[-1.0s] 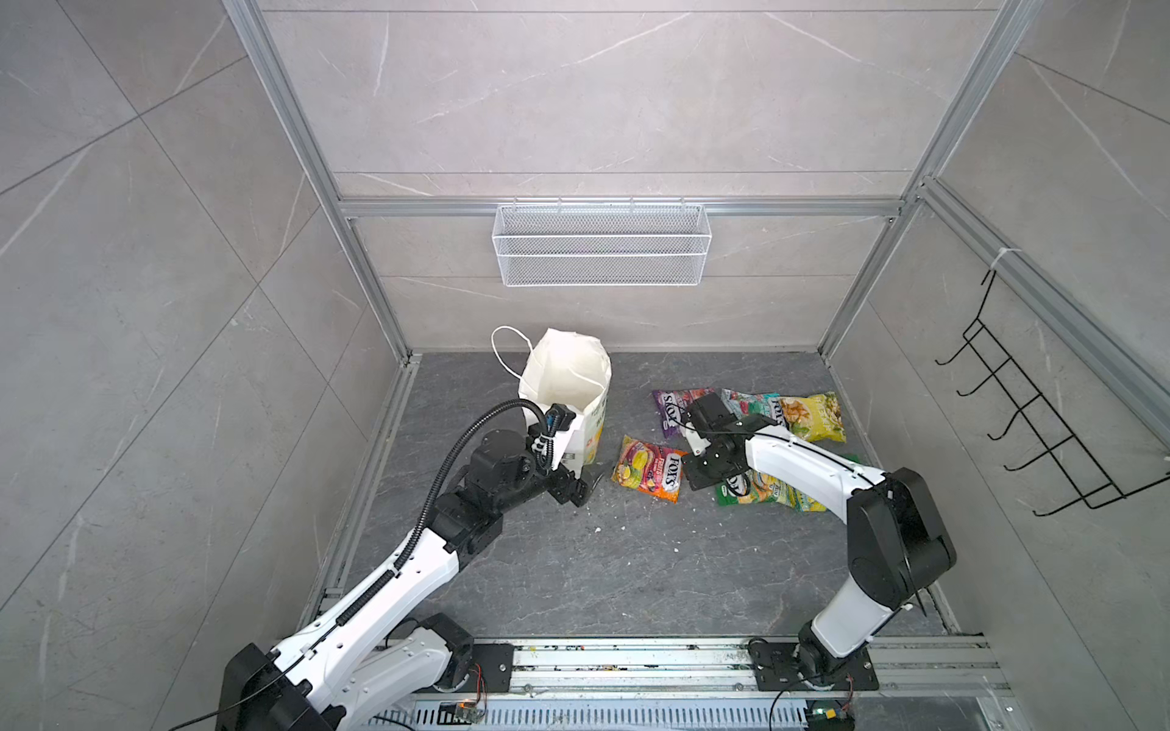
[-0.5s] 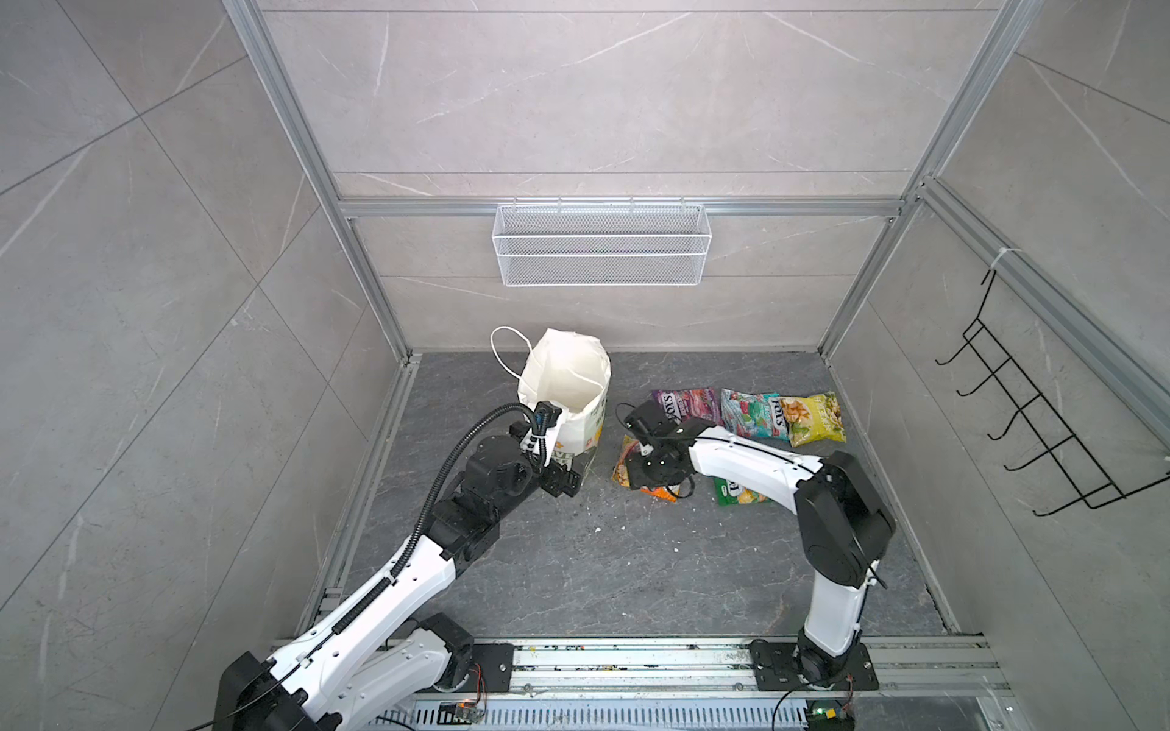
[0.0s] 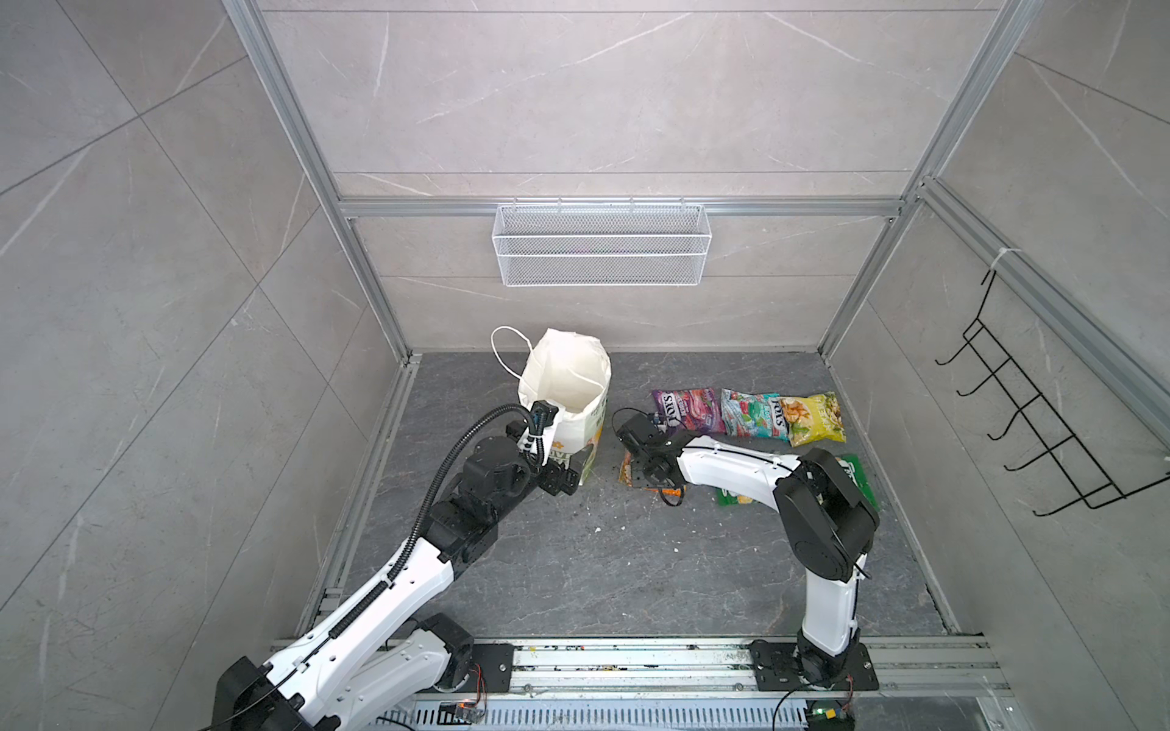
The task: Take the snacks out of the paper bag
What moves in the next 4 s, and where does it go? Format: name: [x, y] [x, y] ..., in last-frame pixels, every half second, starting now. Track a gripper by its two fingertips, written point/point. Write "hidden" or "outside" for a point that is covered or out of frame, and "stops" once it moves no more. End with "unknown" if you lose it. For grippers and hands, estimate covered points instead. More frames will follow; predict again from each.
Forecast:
left gripper: [592, 446]/[563, 437] [592, 446]/[563, 437] [591, 443]/[560, 434] [593, 445]/[564, 436] [596, 444]/[566, 435] [571, 442]/[532, 435] [491, 457]/[439, 462] [477, 463]/[426, 475] [482, 466]/[429, 474]
right gripper: [631, 482]/[629, 459] [645, 484]/[640, 459] [645, 461]/[643, 436] [641, 464]/[638, 442] [652, 469]/[648, 447] [666, 460]/[674, 443] [722, 459]/[780, 458] [736, 466]/[801, 469] [751, 458]/[815, 463]

